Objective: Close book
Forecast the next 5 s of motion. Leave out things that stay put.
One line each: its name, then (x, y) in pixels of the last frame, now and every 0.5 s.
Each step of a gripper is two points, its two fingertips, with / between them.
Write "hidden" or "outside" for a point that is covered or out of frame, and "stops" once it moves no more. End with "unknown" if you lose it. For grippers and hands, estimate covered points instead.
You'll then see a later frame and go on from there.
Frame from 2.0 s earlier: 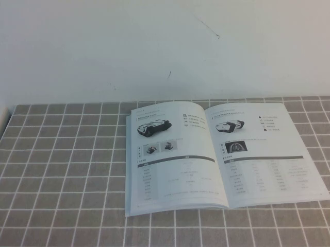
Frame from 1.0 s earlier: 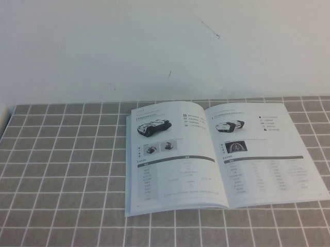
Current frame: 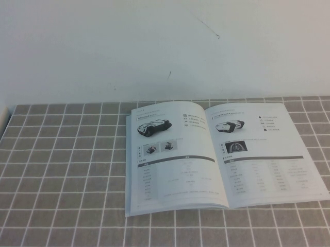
left gripper: outside outside outside outside outside (50, 187)/(51, 198) (80, 168)/(80, 181) (117, 145)/(116, 159) (139, 133)/(136, 146) (137, 138)/(129, 147) (134, 145)/(125, 153)
right gripper: outside outside outside outside outside (320, 151)/(322, 160) (311, 154)/(313, 161) (300, 156)/(302, 164) (280, 159)/(283, 166) (258, 163)/(262, 170) (259, 165)/(263, 172)

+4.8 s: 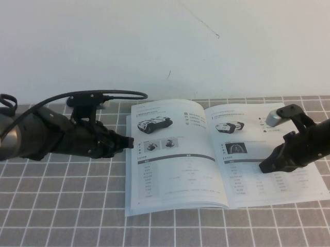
left gripper: (134, 143)/(124, 149) (135, 150)/(126, 158) (139, 155)/(130, 165) (150, 152)/(142, 164) (145, 151)/(136, 162) (134, 156)/(125, 165) (135, 156)/(123, 165) (143, 154)/(130, 162) (144, 154)/(129, 162) (140, 155)/(123, 164) (141, 155)/(123, 165)

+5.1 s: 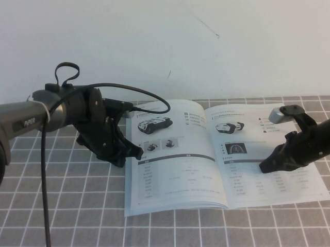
white softcover book: (223, 156) (223, 156) (228, 151) (220, 149) (220, 151) (222, 146) (221, 152) (221, 156) stops
left gripper: (142, 155)/(123, 166) (143, 150)/(127, 164) (168, 133)/(156, 150) (184, 114)/(180, 133) (198, 111)/(197, 128) (212, 136)/(208, 147) (172, 138)/(156, 148) (149, 141)/(126, 152) (154, 144)/(135, 157) (164, 140)/(151, 154) (140, 143)/(118, 153)
right gripper: (259, 165)/(263, 172) (259, 165)/(262, 172) (259, 165)/(262, 172) (256, 165)/(259, 172) (267, 119)/(271, 127) (258, 84)/(262, 93) (240, 138)/(245, 144) (229, 170)/(235, 175) stops

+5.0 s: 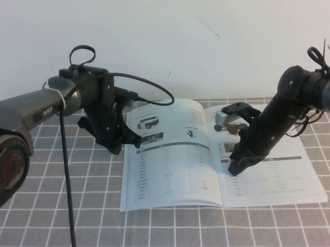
white softcover book: (221, 155) (223, 154) (245, 151) (258, 140) (262, 142) (265, 148) (268, 153) (269, 143) (269, 156) stops
left gripper: (140, 143)/(118, 153) (151, 143)/(132, 157) (184, 130)/(183, 150) (210, 125)/(209, 133) (233, 119)/(232, 125) (256, 112)/(254, 119) (275, 90)/(273, 98) (272, 58)/(268, 67) (195, 25)/(191, 34) (152, 38)/(144, 53) (103, 69)/(99, 81)
right gripper: (229, 170)/(235, 175) (229, 170)/(235, 175) (229, 170)/(235, 175) (247, 92)/(253, 99) (253, 73)/(260, 80) (257, 68)/(264, 75) (263, 57)/(271, 64) (264, 55)/(272, 62) (255, 133)/(262, 138) (250, 156)/(256, 161) (273, 118)/(280, 124)

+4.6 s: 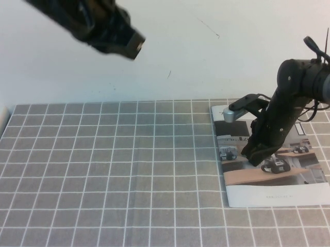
left gripper: (143, 41)/(134, 57) (92, 75)/(90, 87) (41, 110)/(46, 116) (29, 169)/(36, 176) (28, 171)/(36, 177) (28, 171)/(35, 177) outside outside outside outside outside
right gripper: (249, 161)/(255, 166) (279, 107)/(286, 114) (310, 54)/(317, 62) outside outside outside outside outside outside outside outside

